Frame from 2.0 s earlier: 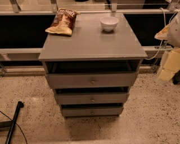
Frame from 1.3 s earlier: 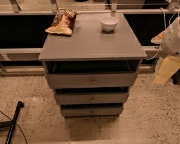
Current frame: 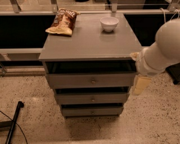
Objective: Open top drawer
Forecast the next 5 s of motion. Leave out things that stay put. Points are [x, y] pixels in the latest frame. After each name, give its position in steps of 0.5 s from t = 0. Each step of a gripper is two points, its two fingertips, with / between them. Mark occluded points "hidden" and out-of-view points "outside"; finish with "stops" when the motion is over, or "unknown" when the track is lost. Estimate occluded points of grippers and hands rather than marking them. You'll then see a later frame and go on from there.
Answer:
robot gripper: [130, 55]/[135, 94] [130, 58]/[137, 97] [129, 60]/[135, 98] [128, 61]/[133, 99] [131, 62]/[136, 100] [127, 67]/[133, 103] [123, 71]/[129, 105] [118, 69]/[123, 101] [114, 67]/[119, 97] [111, 67]/[116, 94] [110, 69]/[113, 89]

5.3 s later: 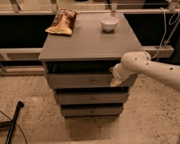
gray top drawer: [92, 75] [92, 76] [92, 77] [92, 78] [92, 78] [92, 78] [92, 78] [92, 79] [93, 80] [93, 81] [93, 82]
robot gripper: [109, 70]/[111, 86] [109, 71]/[111, 85] [110, 73]/[111, 84] [110, 73]/[112, 85] [110, 72]/[113, 88] [110, 70]/[115, 92] [110, 73]/[114, 94] [110, 76]/[113, 90] [110, 80]/[112, 88] [111, 81]/[113, 91] [111, 82]/[115, 94]

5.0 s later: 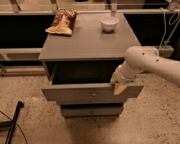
gray top drawer: [93, 82] [93, 82] [93, 82] [93, 82] [93, 83] [93, 85] [94, 90] stops
robot gripper: [111, 82]/[115, 94] [110, 73]/[118, 99] [110, 73]/[120, 100] [111, 78]/[120, 100] [112, 83]/[120, 101] [112, 88]/[120, 102] [116, 96]/[121, 105] [121, 95]/[124, 99] [121, 91]/[123, 94] [121, 87]/[123, 89] [117, 82]/[118, 84]

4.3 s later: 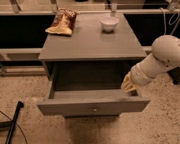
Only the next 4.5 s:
robot gripper: [122, 88]/[124, 91] [118, 84]/[120, 86] [115, 82]/[116, 84] [115, 87]/[116, 89] [116, 93]/[118, 95] [118, 96]/[120, 98] [121, 94]/[123, 98] [125, 91]/[127, 94] [127, 90]/[129, 93] [127, 90]/[129, 93]

